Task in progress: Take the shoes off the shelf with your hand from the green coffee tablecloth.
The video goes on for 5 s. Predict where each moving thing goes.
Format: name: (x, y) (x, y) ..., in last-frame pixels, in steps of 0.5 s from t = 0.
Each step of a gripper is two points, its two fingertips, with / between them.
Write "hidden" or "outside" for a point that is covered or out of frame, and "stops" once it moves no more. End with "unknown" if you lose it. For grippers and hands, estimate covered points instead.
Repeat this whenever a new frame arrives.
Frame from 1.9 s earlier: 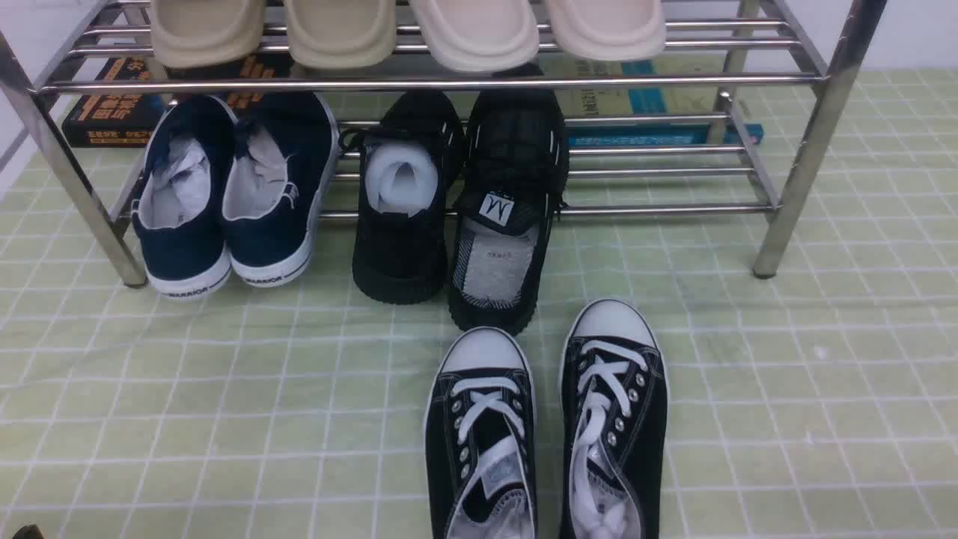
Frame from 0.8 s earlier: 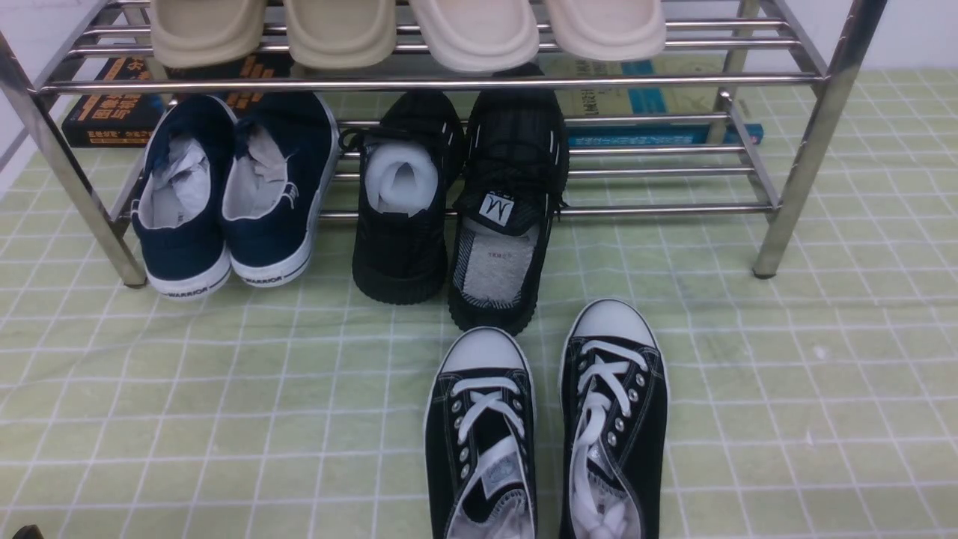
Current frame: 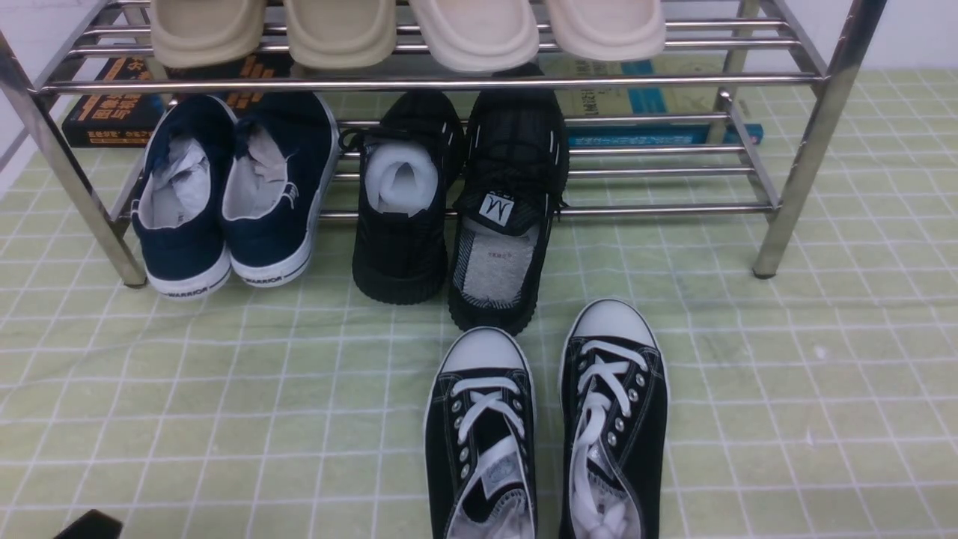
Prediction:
navy slip-on shoe: (186, 196) (186, 196) (186, 196) (186, 196) (186, 197) (187, 199) (139, 211) (61, 301) (162, 424) (214, 433) (203, 426)
robot's left gripper: outside outside/(83, 526) (32, 487)/(32, 486) (31, 243)/(79, 225) (90, 194)/(140, 182) (134, 216)/(179, 205) (132, 216)/(136, 215) outside (62, 489)/(68, 487) (186, 461)/(191, 460) (157, 452)/(162, 450)

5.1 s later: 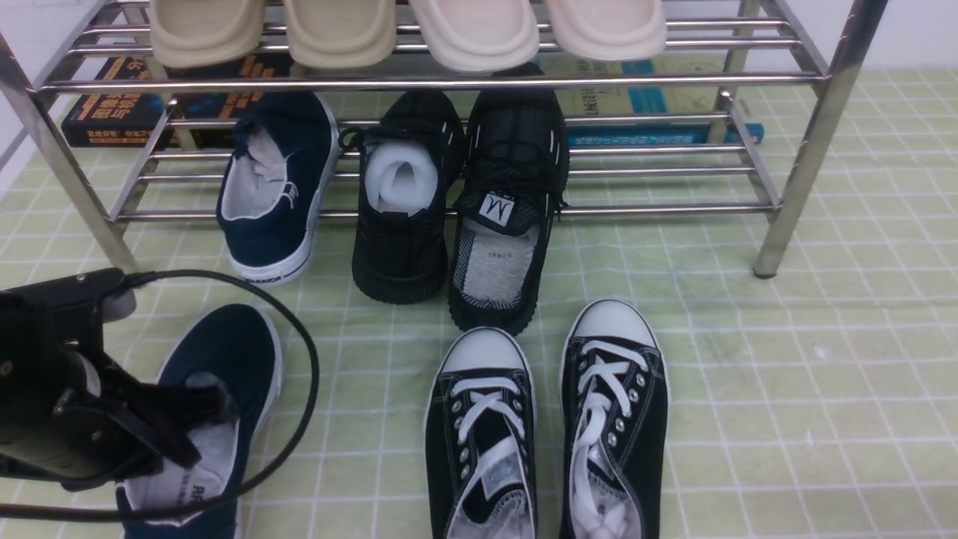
navy slip-on shoe: (277, 186) (277, 186) (277, 186) (277, 186) (277, 186) (277, 186) (268, 198) (225, 263) (237, 360) (297, 429) (317, 427)
robot's left gripper: (157, 452)/(162, 450) (125, 471)/(176, 459) (84, 329)/(134, 318) (184, 203)/(186, 203) (195, 192)/(245, 185) (218, 207)/(262, 202) (243, 201)/(247, 201) (166, 228)/(170, 228) (177, 337)/(181, 336) (250, 426)/(254, 425) (272, 421)/(286, 414)

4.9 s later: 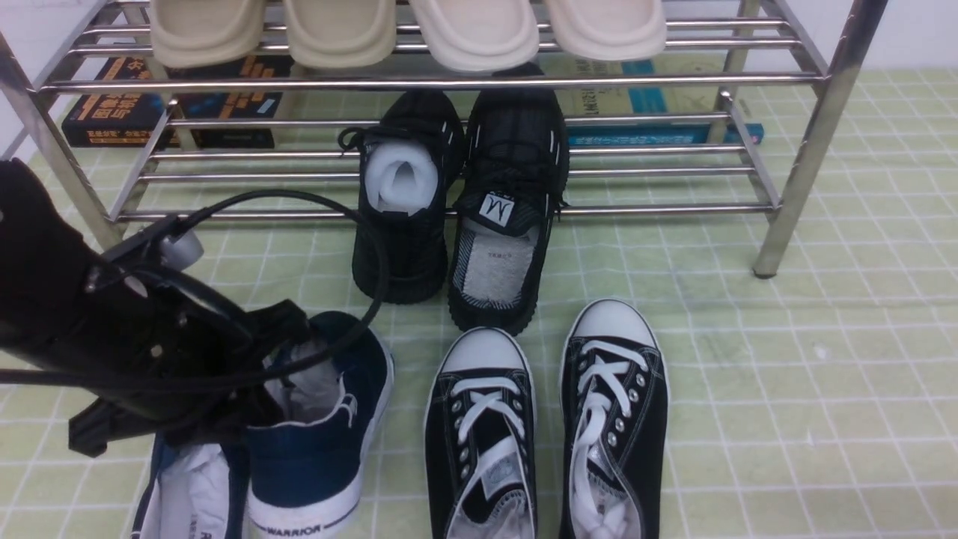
robot's left gripper: (274, 421)/(282, 417) (255, 431)/(307, 409) (52, 265)/(56, 265) outside (86, 510)/(87, 511) (78, 532)/(82, 533) outside outside outside stops

